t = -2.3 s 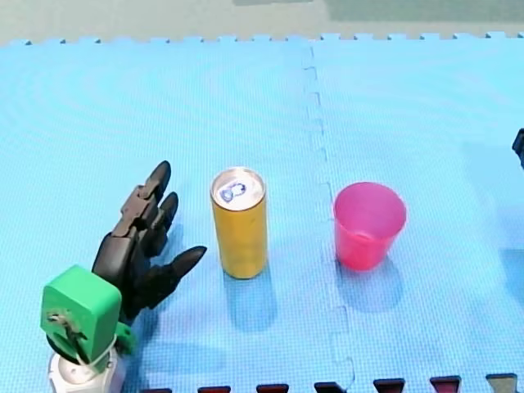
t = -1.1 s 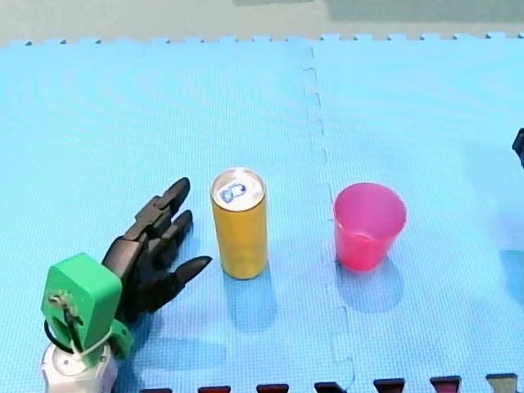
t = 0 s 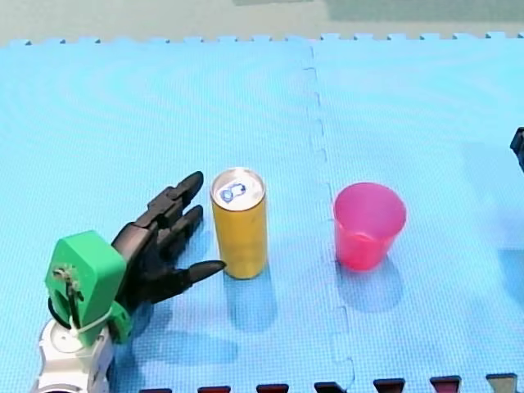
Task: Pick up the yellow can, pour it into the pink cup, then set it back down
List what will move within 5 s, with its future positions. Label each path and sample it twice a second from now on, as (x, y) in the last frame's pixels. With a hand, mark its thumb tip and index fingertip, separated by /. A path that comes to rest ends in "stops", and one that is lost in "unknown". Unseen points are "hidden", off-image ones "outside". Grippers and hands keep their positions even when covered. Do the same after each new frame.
yellow can: (241, 223) (241, 223) (241, 223) (242, 223) (247, 222) (248, 221) (246, 220) (245, 219) (248, 219) (257, 213) (255, 205)
left robot hand: (224, 264)/(201, 174) (232, 269)/(219, 173) (240, 268)/(232, 170) (251, 267)/(245, 167) (262, 266)/(256, 163) (266, 261)/(260, 159) (264, 254)/(259, 155) (266, 247)/(259, 150) (278, 243)/(266, 147) (284, 233)/(270, 160) (275, 220)/(263, 162)

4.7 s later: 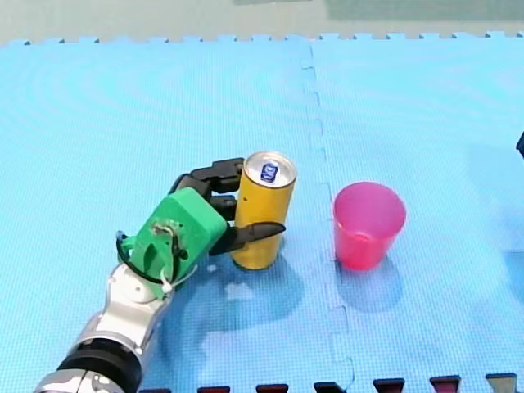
yellow can: (262, 210) (250, 201) (246, 147) (259, 141) (267, 146) (281, 149) (303, 153) (311, 156) (302, 156) (298, 155) (297, 151)
left robot hand: (284, 227)/(271, 168) (269, 216)/(257, 159) (268, 164)/(245, 102) (284, 166)/(268, 98) (295, 181)/(286, 101) (305, 191)/(306, 109) (324, 194)/(334, 112) (329, 198)/(344, 117) (310, 199)/(338, 124) (305, 197)/(336, 124) (306, 195)/(336, 121)

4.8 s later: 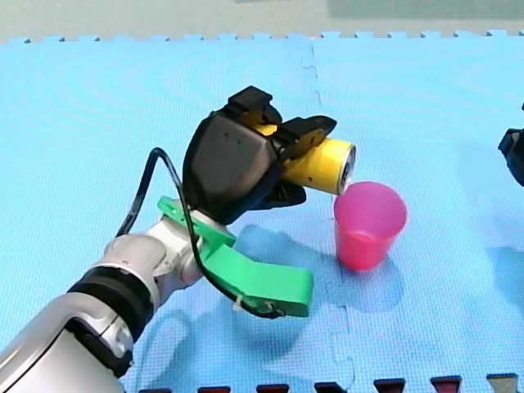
yellow can: (296, 152) (298, 150) (299, 149) (297, 148) (294, 145) (289, 137) (271, 130) (244, 133) (240, 162) (230, 187) (215, 190)
left robot hand: (305, 196)/(335, 122) (307, 194)/(337, 120) (307, 192)/(338, 120) (303, 190)/(337, 122) (301, 185)/(333, 118) (303, 177)/(325, 102) (294, 164)/(295, 82) (273, 159)/(245, 80) (274, 181)/(235, 110) (257, 195)/(217, 143) (239, 195)/(196, 153)

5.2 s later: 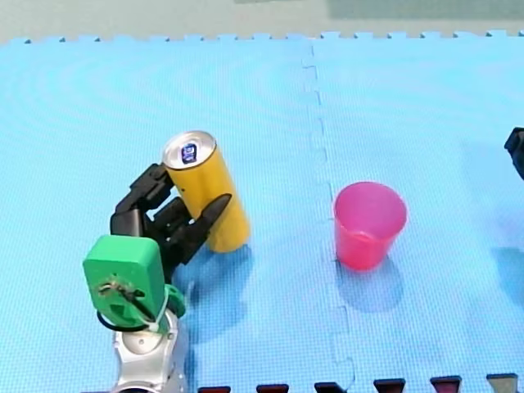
yellow can: (208, 192) (223, 200) (230, 208) (230, 215) (223, 219) (226, 222) (237, 226) (232, 225) (221, 222) stops
left robot hand: (230, 196)/(187, 158) (250, 211)/(210, 159) (261, 222)/(220, 160) (259, 227)/(221, 170) (250, 228)/(212, 177) (254, 236)/(216, 178) (267, 248)/(233, 178) (262, 247)/(225, 177) (248, 238)/(205, 179) (239, 237)/(197, 187) (245, 239)/(200, 181)

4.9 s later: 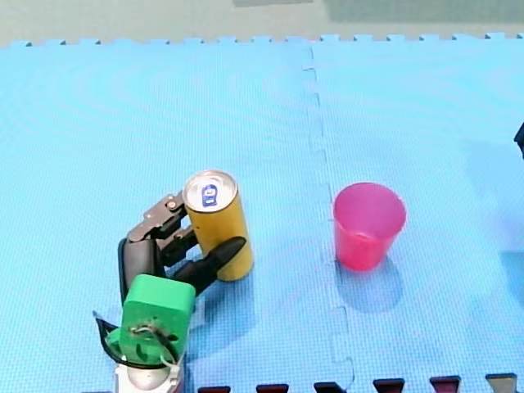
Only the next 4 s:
left robot hand: (245, 239)/(205, 185) (244, 238)/(186, 171) (244, 241)/(162, 164) (246, 244)/(160, 164) (224, 238)/(143, 161) (205, 241)/(132, 162) (192, 243)/(131, 164) (179, 245)/(129, 166) (177, 243)/(128, 164)

